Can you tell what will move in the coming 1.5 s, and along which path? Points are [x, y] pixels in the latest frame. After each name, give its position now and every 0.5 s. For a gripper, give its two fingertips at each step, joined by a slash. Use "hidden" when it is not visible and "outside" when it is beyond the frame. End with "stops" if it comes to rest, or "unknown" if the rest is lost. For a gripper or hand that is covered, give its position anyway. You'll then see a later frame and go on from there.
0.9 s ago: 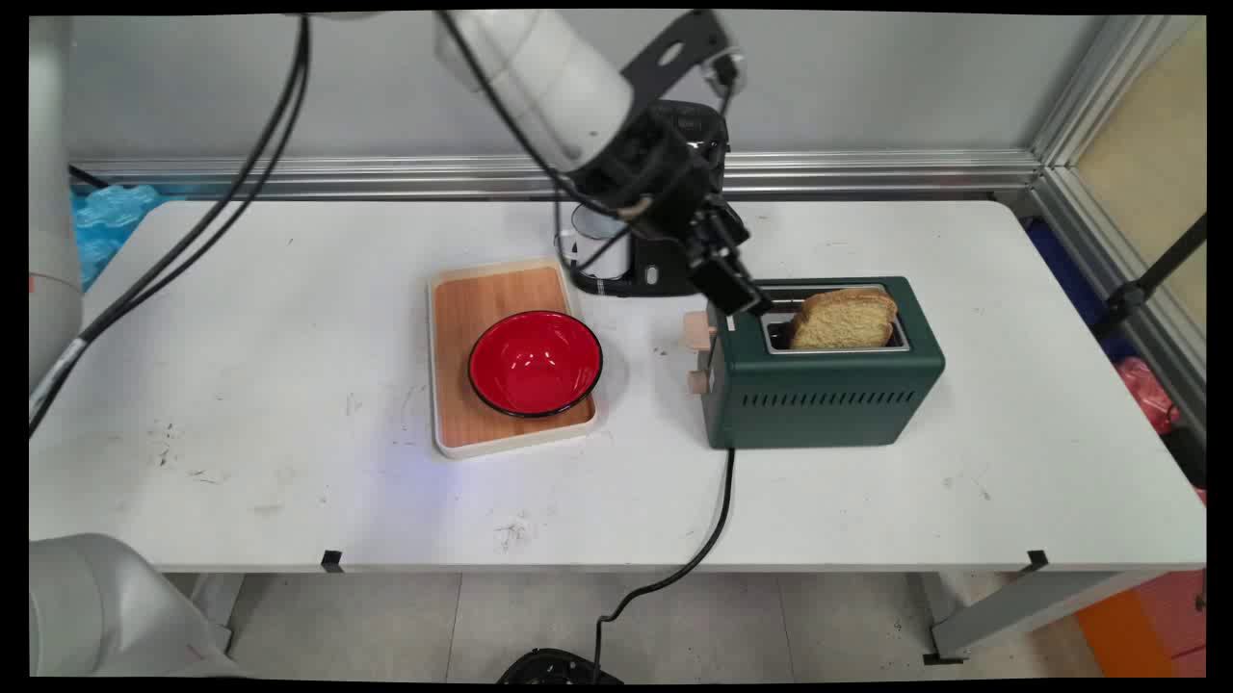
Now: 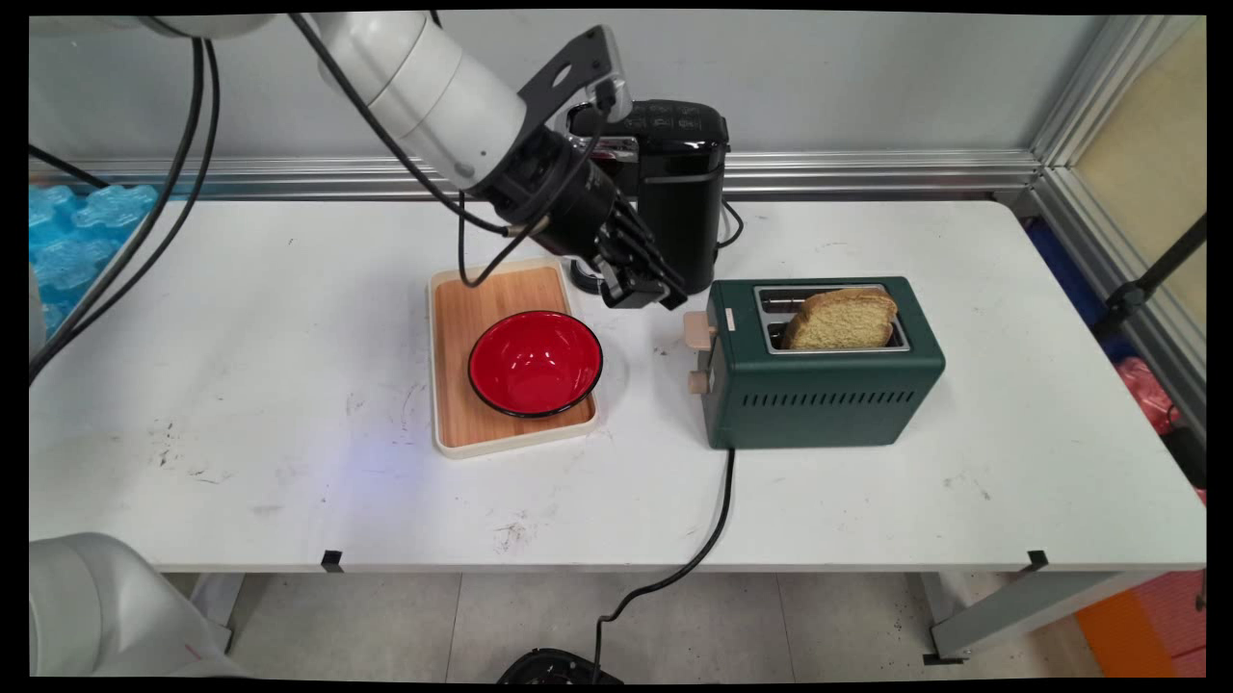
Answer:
robot gripper: [672, 306]/[682, 296] [674, 307]/[685, 297] [694, 318]/[706, 308] [699, 334]/[711, 324]

